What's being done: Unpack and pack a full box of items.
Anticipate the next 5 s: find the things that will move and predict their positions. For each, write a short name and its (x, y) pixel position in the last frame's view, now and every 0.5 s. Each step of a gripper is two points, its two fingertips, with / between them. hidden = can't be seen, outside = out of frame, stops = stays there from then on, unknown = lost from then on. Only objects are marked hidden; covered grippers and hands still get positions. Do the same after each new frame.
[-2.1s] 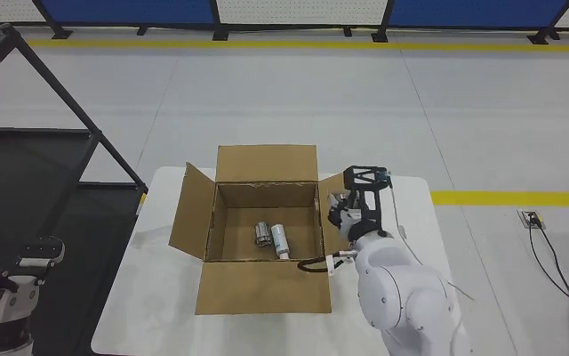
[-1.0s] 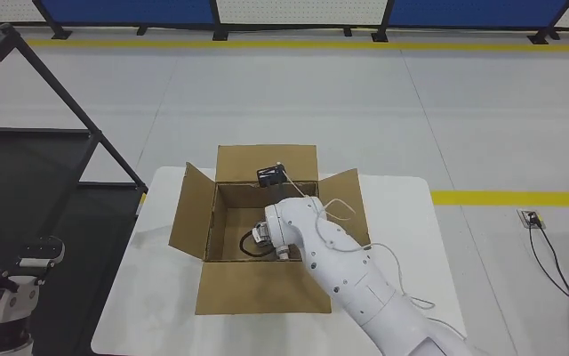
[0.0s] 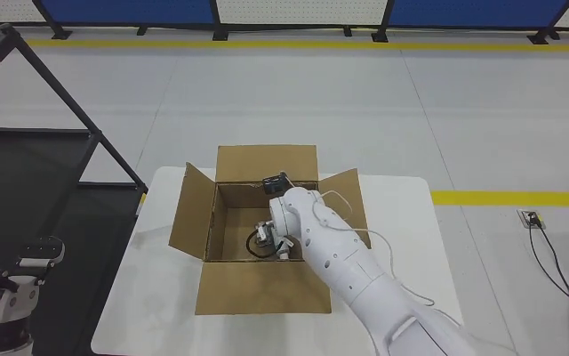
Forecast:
robot's left gripper: (49, 239)/outside (49, 239)/outside (49, 239)/outside (49, 239)/outside (49, 239)/outside (49, 239)/outside (73, 232)/(24, 229) (142, 216)/(143, 202) (179, 223)/(189, 214) (210, 229)/(224, 218) (222, 230)/(239, 221)
robot's right gripper: (283, 224)/(293, 221) (290, 231)/(300, 229) (282, 232)/(307, 228) (263, 217)/(302, 212) (240, 195)/(285, 186) (245, 203)/(295, 193) (244, 207)/(291, 197) (311, 208)/(341, 207) (361, 202)/(381, 220) (329, 215)/(343, 221) (304, 214)/(312, 226)

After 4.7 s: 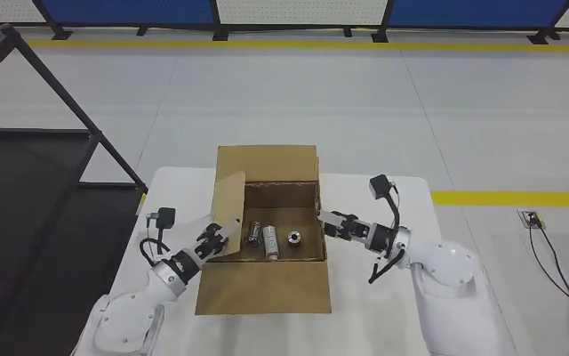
robot's left gripper: (220, 230)/(238, 221) (222, 230)/(239, 221) (232, 231)/(253, 221) (240, 236)/(264, 225) (239, 240)/(262, 229) (234, 227)/(253, 218) (178, 247)/(179, 244) (175, 260)/(175, 259) (176, 287)/(190, 293) (177, 292)/(193, 299) (185, 302)/(206, 308)
robot's right gripper: (319, 215)/(327, 222) (304, 214)/(312, 226) (282, 211)/(295, 225) (274, 219)/(298, 222) (269, 220)/(298, 222) (274, 213)/(295, 217) (304, 174)/(318, 192) (306, 167)/(319, 188) (308, 177)/(327, 198) (307, 184)/(322, 204) (321, 156)/(335, 181)

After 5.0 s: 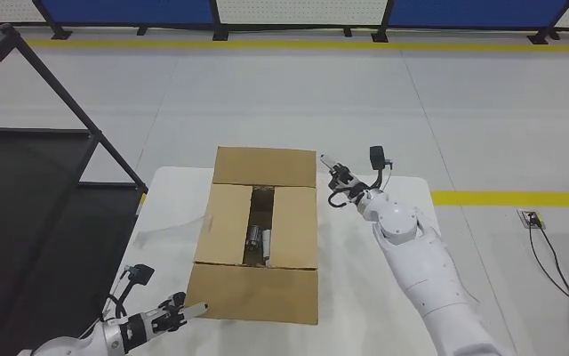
robot's left gripper: (185, 302)/(206, 308) (193, 304)/(210, 308) (193, 292)/(204, 296) (193, 272)/(206, 277) (190, 243)/(213, 243) (196, 233)/(231, 233) (200, 230)/(239, 230) (203, 229)/(244, 228) (189, 221)/(226, 214) (154, 241)/(185, 225) (153, 248)/(182, 228)
robot's right gripper: (321, 156)/(335, 181) (310, 154)/(323, 178) (311, 149)/(320, 172) (313, 147)/(318, 166) (299, 158)/(308, 172) (278, 173)/(299, 192) (272, 172)/(294, 199) (271, 180)/(290, 211) (271, 197)/(289, 222) stops

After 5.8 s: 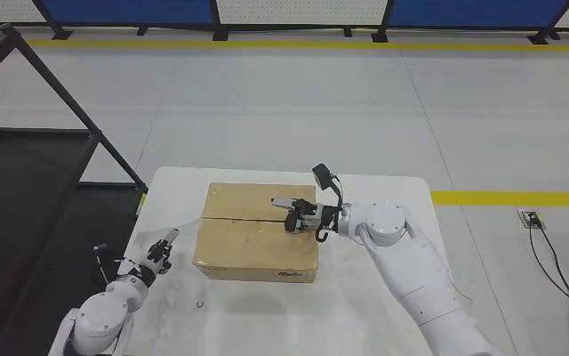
clear tape strip: (170, 232) (169, 232) (167, 229) (161, 220) (155, 218) (150, 212) (154, 207) (169, 205) (185, 202) (197, 198) (204, 198)
robot's left gripper: (161, 263)/(176, 229) (186, 249)/(185, 211) (191, 231)/(173, 196) (177, 217)/(151, 187) (163, 208)/(134, 181) (152, 202)/(124, 176) (153, 192)/(128, 165) (161, 187)/(144, 160) (188, 185)/(190, 159) (203, 185)/(219, 164) (214, 187)/(238, 167)
robot's right gripper: (273, 200)/(288, 222) (273, 200)/(288, 222) (273, 200)/(288, 222) (273, 200)/(288, 222) (273, 200)/(288, 222) (273, 200)/(288, 222) (277, 200)/(292, 224) (282, 199)/(295, 223) (284, 200)/(297, 224) (288, 199)/(299, 222) (289, 199)/(300, 224)

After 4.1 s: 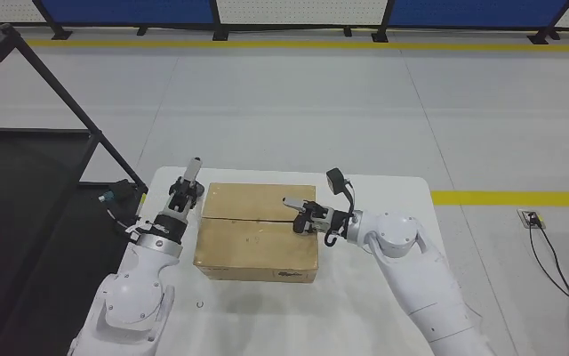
clear tape strip: (189, 201) (199, 198) (205, 198) (213, 198) (220, 200) (228, 203) (235, 206) (239, 210) (240, 214) stops
robot's left gripper: (192, 184)/(197, 160) (205, 186)/(224, 164) (216, 187)/(242, 168) (226, 187)/(259, 171) (236, 189)/(276, 179) (242, 191)/(285, 185) (248, 192)/(296, 191) (253, 195)/(303, 197) (260, 196)/(312, 204) (270, 198)/(323, 210) (268, 201)/(319, 212)
robot's right gripper: (284, 200)/(297, 224) (288, 199)/(299, 223) (289, 199)/(300, 225) (288, 200)/(299, 226) (291, 198)/(300, 224) (300, 196)/(306, 222) (314, 197)/(316, 223) (332, 201)/(329, 225) (340, 206)/(334, 230) stops

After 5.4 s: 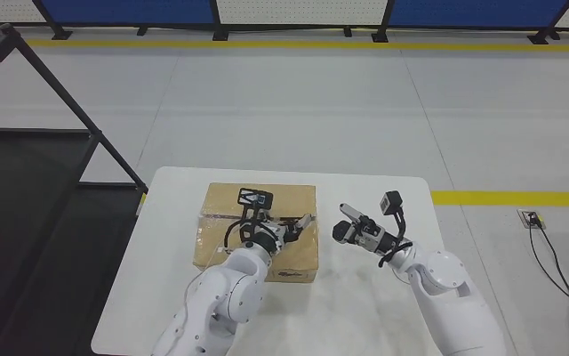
robot's left gripper: (263, 209)/(313, 217) (259, 209)/(307, 214) (252, 209)/(300, 210) (247, 215)/(294, 215) (241, 214)/(288, 214) (171, 214)/(199, 194) (154, 235)/(172, 210) (164, 217)/(212, 210) (166, 210)/(223, 212) (183, 196)/(239, 220) (207, 192)/(253, 222)
robot's right gripper: (342, 206)/(335, 230) (341, 208)/(335, 232) (341, 207)/(335, 231) (338, 206)/(333, 230) (337, 204)/(331, 227) (303, 195)/(299, 215) (279, 204)/(286, 221) (299, 207)/(297, 222) (308, 204)/(304, 220) (322, 200)/(310, 218) (329, 200)/(316, 219)

